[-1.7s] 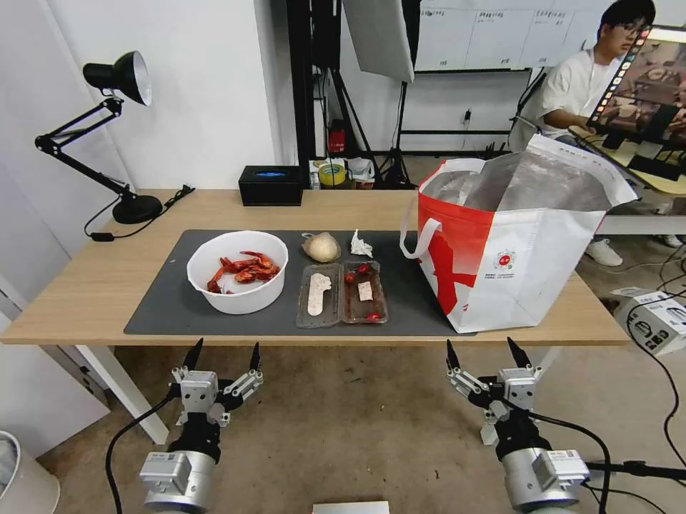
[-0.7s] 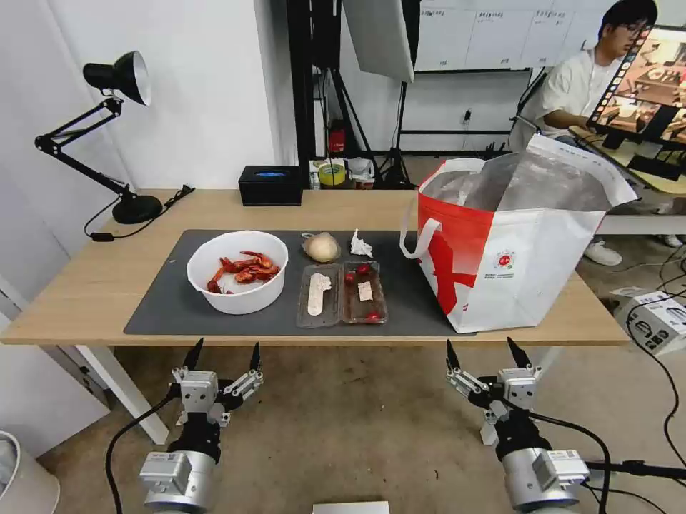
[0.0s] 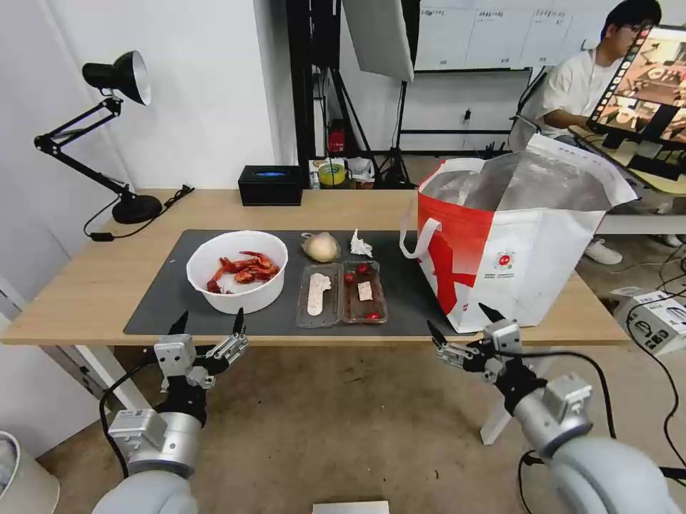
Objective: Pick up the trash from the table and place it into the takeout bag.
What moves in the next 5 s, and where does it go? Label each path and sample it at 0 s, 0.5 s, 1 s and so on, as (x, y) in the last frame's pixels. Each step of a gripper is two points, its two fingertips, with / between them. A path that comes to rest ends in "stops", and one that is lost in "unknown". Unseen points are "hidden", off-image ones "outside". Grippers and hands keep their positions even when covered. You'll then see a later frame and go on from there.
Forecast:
robot's left gripper: (185, 316)/(242, 311) (186, 317)/(243, 311) (211, 326)/(260, 316) (246, 336)/(280, 311) (282, 336)/(305, 304) (319, 333)/(342, 302) (330, 334)/(354, 303) (330, 333)/(354, 304) (330, 331)/(355, 302) (325, 331)/(350, 302) (324, 332)/(350, 302)
robot's right gripper: (479, 307)/(429, 324) (476, 310)/(427, 327) (474, 310)/(426, 328) (470, 312)/(422, 331) (470, 315)/(422, 333) (471, 318)/(423, 337) (472, 319)/(424, 338) stops

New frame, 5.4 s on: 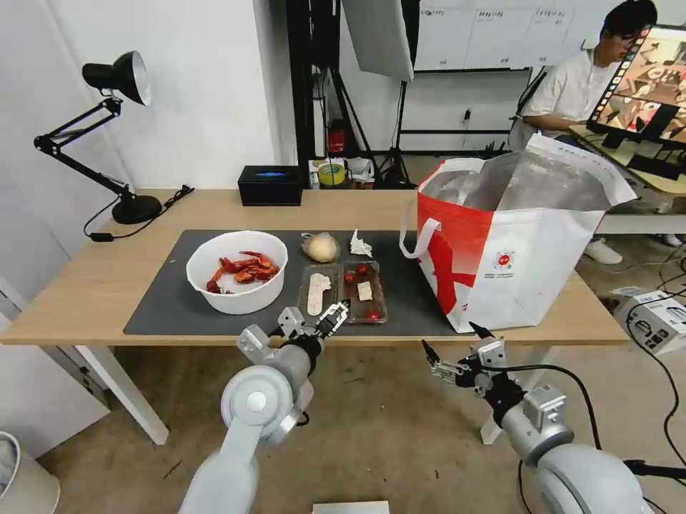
clear plastic clamshell box with tomatoes: (342, 293) (342, 293) (342, 291) (345, 289) (350, 288) (354, 287) (358, 288) (361, 289) stops
robot's left gripper: (324, 331)/(349, 301) (320, 327)/(343, 296) (320, 320)/(343, 288) (316, 312)/(339, 281) (317, 301)/(339, 269) (325, 293)/(347, 262) (336, 291)/(360, 260) (351, 293)/(377, 264) (334, 276)/(366, 264) (343, 269)/(356, 274) (364, 292)/(364, 292)

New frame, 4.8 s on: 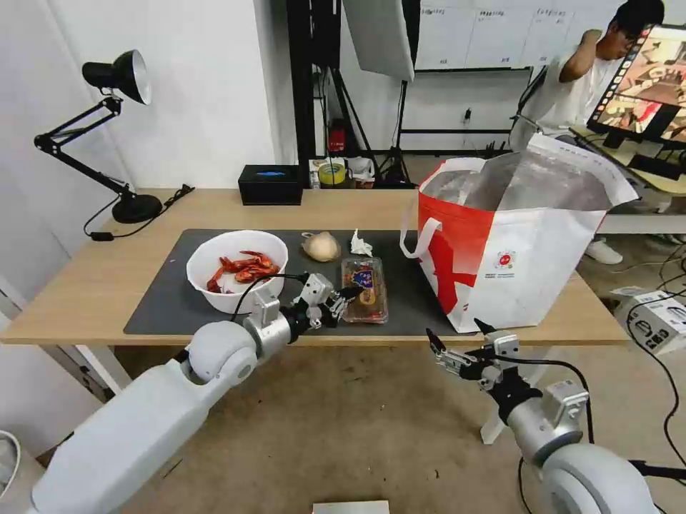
robot's left gripper: (361, 288)/(362, 289) (367, 290)/(367, 290) (370, 296)/(370, 297) (373, 301)/(373, 301) (373, 299)/(373, 299) (370, 300)/(370, 300) (373, 301)/(373, 301) stops
robot's right gripper: (476, 322)/(429, 332) (477, 321)/(430, 329) (459, 310)/(420, 308) (439, 288)/(414, 270) (415, 284)/(393, 262) (399, 284)/(373, 262) (390, 285)/(363, 265) (383, 285)/(354, 267) (378, 288)/(349, 270) (375, 289)/(347, 271) (365, 290)/(351, 281)

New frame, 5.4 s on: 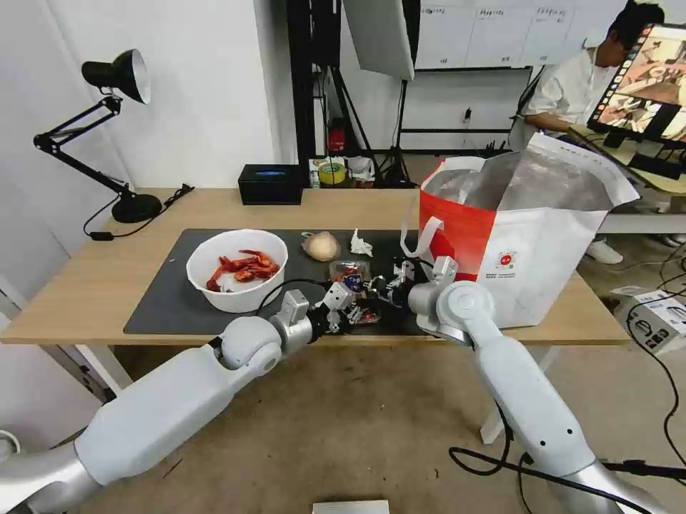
clear plastic clamshell box with tomatoes: (355, 292) (357, 292) (353, 294) (383, 255) (436, 187) (490, 120) (496, 129) (490, 157) (481, 198) hidden hidden
robot's left gripper: (375, 301)/(375, 301) (361, 305)/(361, 305) (323, 303)/(323, 304) (285, 310)/(299, 321) (261, 320)/(296, 343) (264, 324)/(301, 348) (267, 326)/(304, 350) (272, 328)/(309, 352) (278, 329)/(315, 353) (275, 324)/(312, 349) (263, 317)/(301, 341)
robot's right gripper: (361, 288)/(359, 286) (363, 285)/(363, 285) (360, 285)/(360, 285) (349, 269)/(349, 269) (384, 169)/(384, 169) (496, 93)/(496, 93) (533, 122)/(533, 122) (514, 161)/(513, 161) (506, 177)/(496, 172) (510, 172)/(478, 159) (485, 155)/(442, 153)

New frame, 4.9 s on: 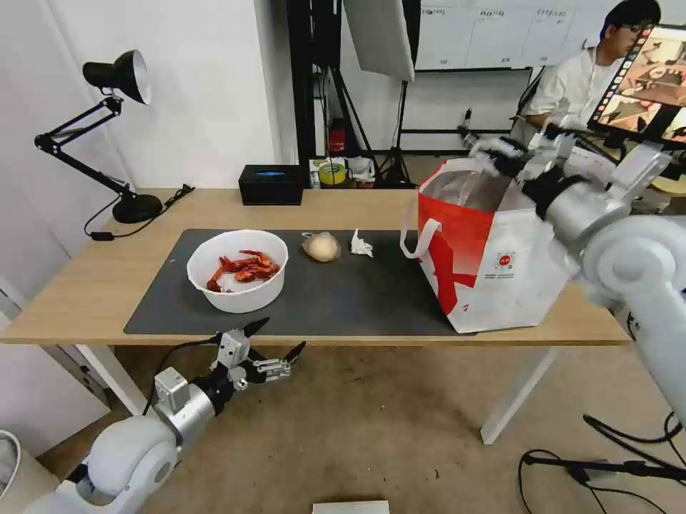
robot's left gripper: (266, 319)/(304, 344) (242, 309)/(282, 332) (233, 310)/(274, 332) (223, 325)/(266, 341) (199, 331)/(244, 342) (195, 333)/(241, 343) (196, 333)/(242, 343) (198, 334)/(245, 343) (201, 332)/(247, 342) (202, 334)/(248, 343) (200, 338)/(246, 346)
robot's right gripper: (497, 143)/(455, 135) (450, 219)/(407, 239) (450, 277)/(407, 294) (465, 306)/(421, 315) (471, 326)/(425, 332) (468, 335)/(422, 340) (463, 337)/(418, 343) (460, 336)/(415, 342) (437, 310)/(394, 319) (402, 268)/(360, 284) (371, 242)/(330, 255)

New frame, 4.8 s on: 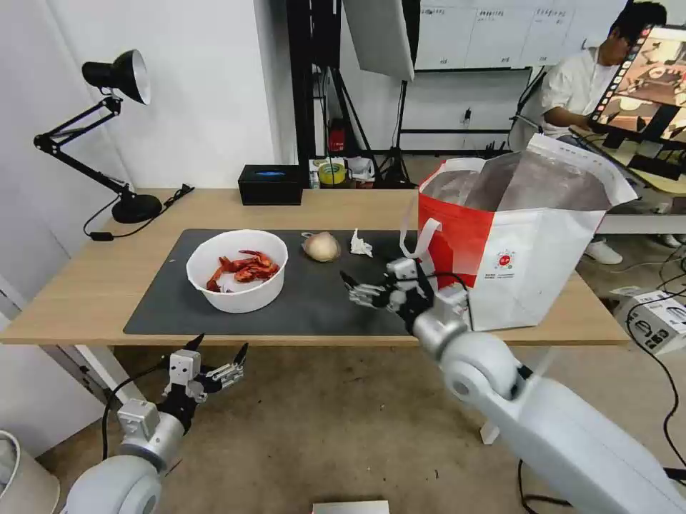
robot's left gripper: (201, 337)/(247, 345) (198, 341)/(244, 348) (197, 344)/(243, 350) (198, 345)/(244, 351) (197, 344)/(243, 350) (198, 345)/(244, 351) (202, 349)/(248, 355) stops
robot's right gripper: (384, 259)/(343, 275) (366, 233)/(325, 240) (377, 230)/(336, 231) (384, 231)/(346, 229) (379, 229)/(342, 226) (386, 245)/(349, 242) (383, 246)/(347, 245) (382, 245)/(346, 245) (382, 247)/(346, 247) (374, 249)/(350, 249) (365, 250)/(360, 250)

